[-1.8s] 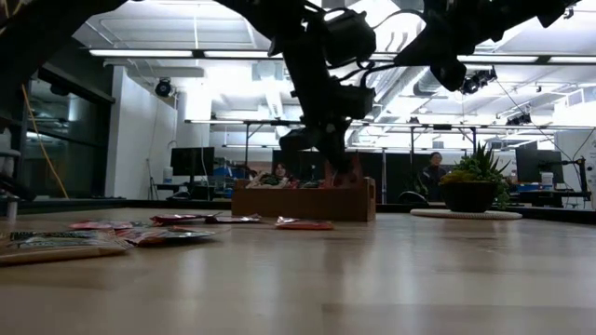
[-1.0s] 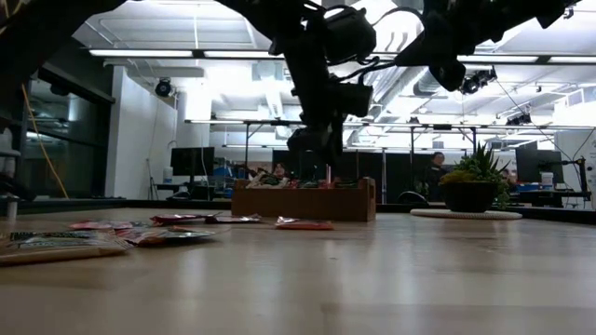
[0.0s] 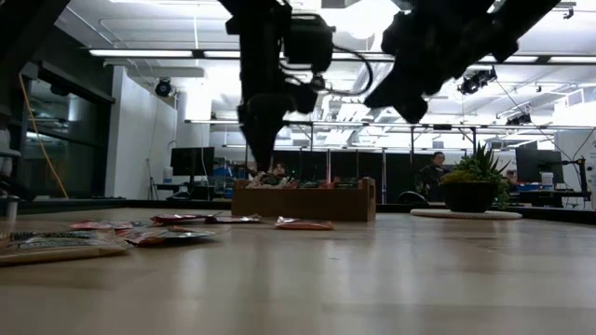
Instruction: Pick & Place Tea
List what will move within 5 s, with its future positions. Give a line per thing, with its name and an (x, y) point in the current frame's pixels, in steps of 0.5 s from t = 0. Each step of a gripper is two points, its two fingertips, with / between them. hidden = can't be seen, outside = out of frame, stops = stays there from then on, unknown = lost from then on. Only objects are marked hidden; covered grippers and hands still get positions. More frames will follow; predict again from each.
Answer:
robot's left gripper: (265, 151)/(269, 152) (235, 160)/(243, 159) (245, 162)/(262, 151) (264, 155)/(279, 142) (284, 157)/(296, 137) (262, 178)/(276, 165) (261, 178)/(275, 166) (272, 170)/(287, 156) (264, 194)/(283, 180) (263, 194)/(286, 171) (276, 204)/(300, 179)
robot's right gripper: (364, 102)/(364, 102) (361, 113)/(361, 113) (369, 118)/(369, 118) (372, 158)/(372, 158) (367, 167)/(367, 167) (326, 198)/(326, 198) (311, 210)/(311, 210) (327, 244)/(327, 244) (325, 244)/(325, 244) (322, 241)/(322, 241) (317, 238)/(317, 238)

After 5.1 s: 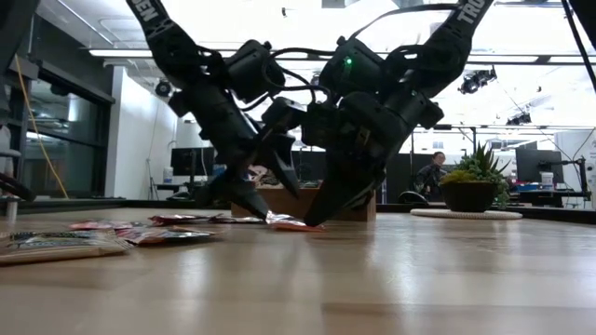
orange-red tea packet: (295, 222) (295, 222) (299, 220) (304, 219) (317, 206) (335, 179) (349, 155) (362, 131) (367, 128) stops
robot's left gripper: (280, 202)/(304, 176) (275, 197)/(296, 174) (287, 189)/(288, 188) (288, 190)/(289, 190) (312, 175)/(312, 175) (332, 128)/(332, 128) (345, 103)/(345, 103) (348, 96)/(348, 96) (353, 92)/(353, 92) stops
robot's right gripper: (318, 238)/(318, 238) (319, 238)/(319, 238) (318, 238)/(318, 238) (322, 192)/(322, 192) (341, 105)/(341, 105) (364, 82)/(361, 93) (372, 91)/(367, 107) (374, 104)/(370, 115) (374, 107)/(371, 114) (373, 110)/(372, 111) (372, 111)/(372, 111)

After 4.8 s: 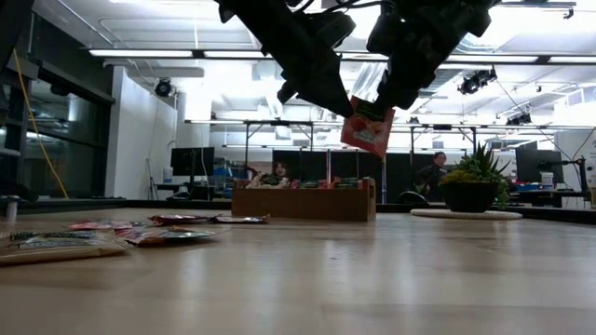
orange-red tea packet: (368, 127) (363, 129) (358, 132) (350, 143) (349, 175) (351, 188) (350, 195) stops
robot's left gripper: (352, 93)/(353, 92) (338, 93)/(352, 84) (299, 55)/(314, 49) (284, 61)/(299, 57) (272, 69)/(288, 65) (265, 73)/(281, 70) (255, 77)/(272, 75) (240, 110)/(259, 105) (215, 141)/(234, 130) (215, 150)/(227, 132) (221, 171)/(225, 165)
robot's right gripper: (372, 111)/(372, 111) (372, 113)/(372, 113) (365, 116)/(365, 116) (354, 132)/(354, 132) (351, 166)/(351, 166) (352, 172)/(353, 173) (356, 140)/(359, 149) (380, 69)/(378, 83) (381, 80)/(378, 99) (338, 74)/(341, 95) (278, 122)/(288, 146)

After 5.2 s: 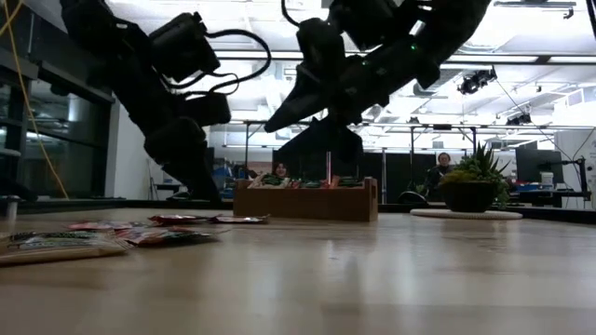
pink-red tea packet: (240, 220) (243, 219) (249, 219) (252, 219) (255, 219) (251, 219) (247, 216) (269, 218) (303, 181) (324, 116) (319, 122)
red patterned tea packet: (110, 225) (110, 225) (110, 225) (105, 226) (100, 226) (96, 226) (95, 226) (89, 227) stops
robot's left gripper: (222, 183)/(223, 183) (227, 204)/(227, 205) (228, 213)/(230, 214) (227, 216)/(226, 216) (227, 217)/(223, 214) (228, 216)/(224, 214) (228, 216)/(224, 214) (229, 213)/(224, 210) (233, 195)/(228, 191) (248, 152)/(252, 139) (248, 104)/(256, 86)
robot's right gripper: (266, 127)/(277, 151) (273, 145)/(287, 165) (274, 180)/(292, 200) (273, 185)/(294, 207) (277, 198)/(302, 220) (257, 204)/(280, 230) (270, 220)/(271, 222) (293, 216)/(293, 216) (312, 169)/(312, 169) (338, 95)/(338, 95) (343, 98)/(343, 98)

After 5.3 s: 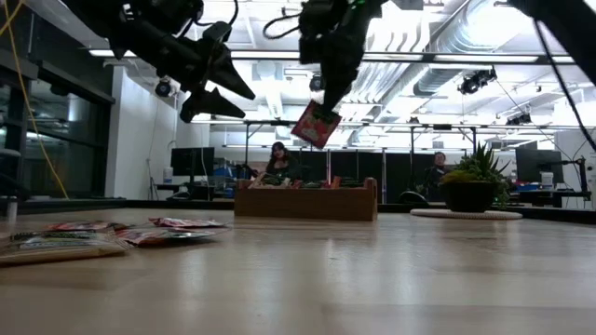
pink-red tea packet: (317, 125) (310, 166) (309, 184) (309, 192) stops
pink-red tea packet: (187, 223) (187, 223) (187, 223) (187, 223) (187, 223) (187, 223) (187, 223) (191, 223) (196, 223) (201, 223) (204, 222)
robot's left gripper: (246, 99)/(254, 80) (230, 101)/(241, 85) (218, 98)/(229, 83) (216, 101)/(227, 86) (213, 104)/(224, 90) (188, 125)/(198, 110) (171, 127)/(177, 116) (166, 180)/(172, 178) (175, 209)/(180, 211) (165, 222)/(169, 224) (163, 223)/(168, 225)
robot's right gripper: (326, 113)/(326, 113) (319, 158)/(319, 158) (314, 176)/(314, 176) (312, 176)/(312, 177) (311, 165)/(312, 168) (302, 115)/(305, 124) (281, 94)/(283, 106) (267, 92)/(274, 107) (267, 127)/(277, 147) (259, 146)/(273, 170) (245, 175)/(259, 199)

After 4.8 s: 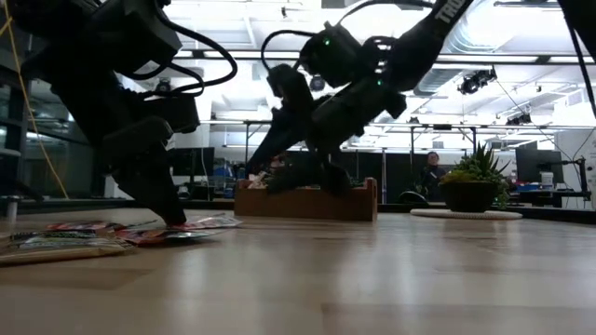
pink-red tea packet: (204, 222) (204, 222) (204, 222) (203, 221) (203, 220) (218, 211) (258, 190) (302, 144) (313, 110) (308, 144) (307, 171)
robot's left gripper: (164, 223)/(169, 225) (163, 223)/(167, 225) (163, 224)/(166, 226) (162, 225)/(165, 227) (162, 225)/(165, 227) (165, 207)/(166, 206) (187, 144)/(194, 136) (184, 109)/(195, 99) (186, 116)/(197, 101) (188, 113)/(200, 97) (188, 114)/(200, 97)
robot's right gripper: (249, 163)/(263, 187) (238, 186)/(253, 210) (224, 200)/(240, 221) (203, 206)/(220, 225) (216, 220)/(217, 221) (231, 195)/(231, 195) (264, 183)/(264, 183) (306, 123)/(306, 123) (319, 91)/(319, 91) (310, 128)/(310, 128) (309, 161)/(309, 161)

